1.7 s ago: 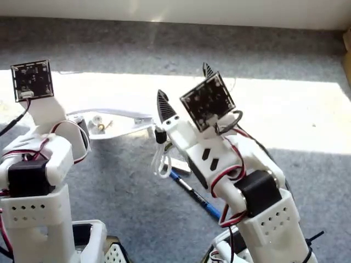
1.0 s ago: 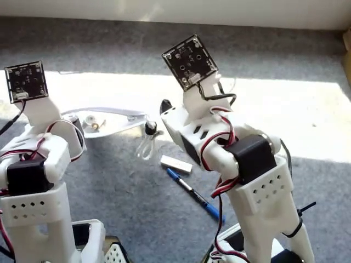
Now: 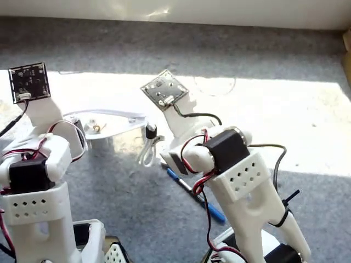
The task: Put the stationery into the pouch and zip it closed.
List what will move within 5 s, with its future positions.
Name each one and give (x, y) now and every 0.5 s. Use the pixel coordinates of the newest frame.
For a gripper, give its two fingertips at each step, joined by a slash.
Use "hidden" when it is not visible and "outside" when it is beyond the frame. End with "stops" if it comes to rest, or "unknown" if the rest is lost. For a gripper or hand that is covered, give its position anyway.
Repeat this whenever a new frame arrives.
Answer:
translucent white zipper pouch: (105, 123) (105, 123) (96, 122) (89, 120) (88, 119) (88, 117) (85, 117) (81, 118) (76, 117) stops
left gripper: (71, 130)/(75, 128) (71, 130)/(75, 128) (63, 131)/(66, 128) (57, 131)/(61, 128) (56, 131)/(59, 128) (55, 130)/(59, 127) (52, 130)/(56, 127) (48, 129)/(52, 127) (44, 129)/(47, 126) stops
right gripper: (167, 148)/(204, 123) (169, 160)/(202, 137) (168, 168)/(198, 147) (165, 174)/(192, 154) (166, 174)/(191, 155) (168, 173)/(191, 154) (169, 172)/(191, 154) (170, 172)/(191, 154) (170, 172)/(188, 157) (172, 171)/(183, 160) (174, 169)/(183, 160)

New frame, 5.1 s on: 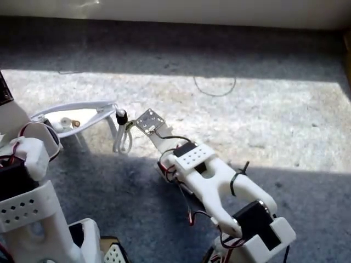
translucent white zipper pouch: (75, 117) (89, 118) (100, 121) (111, 123) (122, 126) stops
white rectangular eraser: hidden hidden hidden hidden hidden hidden (198, 114) (180, 119) (158, 125) (137, 128) (122, 120)
left gripper: (43, 129)/(47, 126) (56, 127)/(60, 124) (65, 128)/(69, 125) (74, 129)/(78, 126) (83, 130)/(87, 127) stops
right gripper: (175, 168)/(183, 159) (179, 166)/(187, 157) (183, 156)/(192, 149) (188, 147)/(198, 142) (192, 137)/(203, 134) (191, 123)/(203, 122) (191, 110)/(204, 110) (172, 113)/(186, 110) (149, 120)/(163, 112) (127, 124)/(141, 112) (112, 114)/(125, 104)

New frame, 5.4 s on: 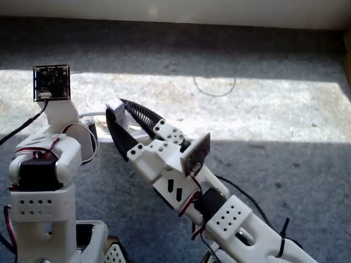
translucent white zipper pouch: (122, 126) (123, 128) (122, 129) (124, 129) (124, 129) (124, 129) (120, 126) (115, 123) (105, 120) (94, 118) (90, 118)
white rectangular eraser: (118, 113) (122, 128) (119, 133) (116, 136) (116, 137) (126, 139) (126, 135) (124, 129) (111, 124) (98, 120) (95, 119)
left gripper: (83, 131)/(87, 128) (86, 131)/(89, 129) (84, 131)/(88, 129) (86, 131)/(90, 129) (86, 131)/(90, 129) (87, 132)/(91, 130) (83, 131)/(86, 128) (78, 129)/(82, 126) (68, 128)/(72, 126) (59, 128)/(63, 125) (57, 128)/(61, 125)
right gripper: (108, 108)/(120, 99) (111, 125)/(121, 115) (108, 134)/(117, 122) (108, 141)/(115, 128) (108, 142)/(114, 129) (111, 142)/(122, 122) (121, 134)/(127, 125) (139, 130)/(142, 127) (152, 128)/(156, 125) (158, 132)/(161, 129) (163, 141)/(167, 138)

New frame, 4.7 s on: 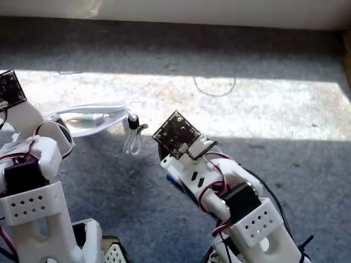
blue and black marker pen: (198, 198) (198, 198) (198, 198) hidden hidden hidden hidden hidden hidden hidden (210, 183)
right gripper: (159, 136)/(162, 133) (166, 144)/(170, 141) (174, 154)/(178, 150) (170, 169)/(179, 160) (170, 182)/(184, 169) (176, 188)/(189, 175) (182, 193)/(195, 181) (184, 192)/(192, 184) (186, 190)/(192, 185) (191, 185)/(196, 180) (203, 169)/(209, 167)

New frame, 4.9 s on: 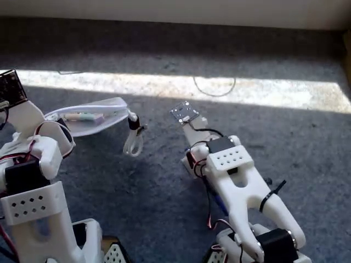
translucent white zipper pouch: (90, 117) (110, 117) (128, 119) (136, 122) (140, 126) (146, 131) (146, 131) (144, 131) (143, 131) stops
white rectangular eraser: (95, 119) (117, 122) (134, 125) (142, 129) (146, 133) (151, 138) (150, 137) (149, 136) stops
blue and black marker pen: (209, 185) (214, 174) (215, 167) (214, 165) (214, 164) (214, 162) (216, 145) (213, 138) (194, 131) (183, 118) (174, 109)
left gripper: (57, 128)/(61, 125) (75, 127)/(79, 124) (91, 127)/(95, 124) (98, 127)/(101, 124) (102, 128)/(106, 125) (108, 130)/(111, 128) (107, 131)/(111, 129) (106, 131)/(110, 129) stops
right gripper: (201, 173)/(207, 169) (210, 157)/(217, 156) (214, 148)/(221, 148) (214, 145)/(221, 147) (214, 144)/(221, 145) (214, 142)/(221, 144) (218, 121)/(225, 123) (213, 113)/(222, 115) (193, 108)/(203, 107) (180, 96)/(191, 94) (170, 87)/(181, 84)

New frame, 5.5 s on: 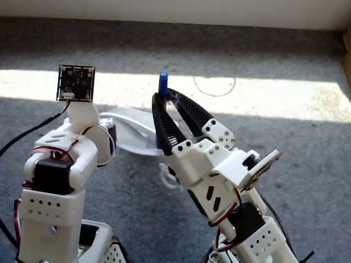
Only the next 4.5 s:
translucent white zipper pouch: (140, 131) (136, 130) (133, 130) (133, 130) (133, 130) (133, 131) (132, 131) (131, 130) (128, 129) (127, 130)
white rectangular eraser: (146, 137) hidden hidden hidden (138, 135) (137, 135) (137, 134) (137, 133) (135, 132) (134, 133)
blue and black marker pen: (161, 112) (147, 110) (140, 111) (143, 120) (145, 134) (134, 143) (127, 141) (121, 136) (119, 135) (118, 135)
left gripper: (104, 130)/(108, 128) (100, 130)/(104, 128) (97, 130)/(101, 128) (97, 130)/(100, 128) (96, 130)/(100, 128) (96, 131)/(100, 129) (96, 131)/(100, 129) (95, 131)/(99, 129) (93, 131)/(97, 128) (92, 131)/(96, 129)
right gripper: (156, 93)/(167, 88) (141, 92)/(152, 87) (133, 94)/(143, 89) (139, 110)/(149, 105) (144, 132)/(152, 126) (134, 147)/(141, 140) (132, 150)/(146, 133) (132, 151)/(154, 124) stops

